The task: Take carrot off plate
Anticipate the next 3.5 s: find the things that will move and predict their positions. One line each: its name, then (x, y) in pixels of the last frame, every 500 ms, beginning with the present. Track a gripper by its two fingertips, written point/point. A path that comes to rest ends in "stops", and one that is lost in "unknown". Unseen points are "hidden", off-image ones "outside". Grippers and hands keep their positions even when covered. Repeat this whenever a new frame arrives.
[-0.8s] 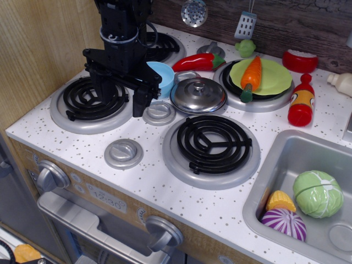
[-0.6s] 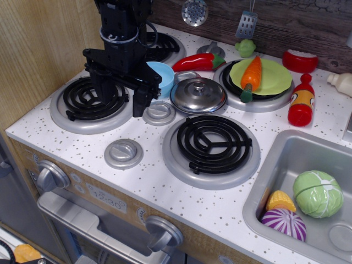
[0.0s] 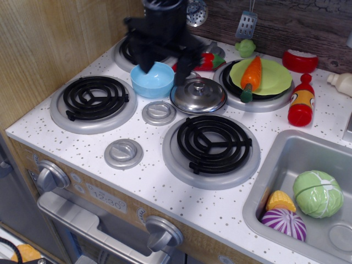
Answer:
orange toy carrot: (251, 78) (251, 78) (249, 77) (245, 73) (240, 69) (227, 71) (181, 95) (145, 115)
light green plate: (261, 77) (261, 77) (261, 76) (262, 73) (262, 70) (263, 67) stops
black robot gripper: (146, 73)/(179, 85) (194, 61)/(227, 73) (222, 55)/(254, 66) (222, 60)/(252, 70) (222, 64)/(249, 74) (213, 73)/(238, 82) (167, 99)/(193, 107) (130, 119)/(157, 126)

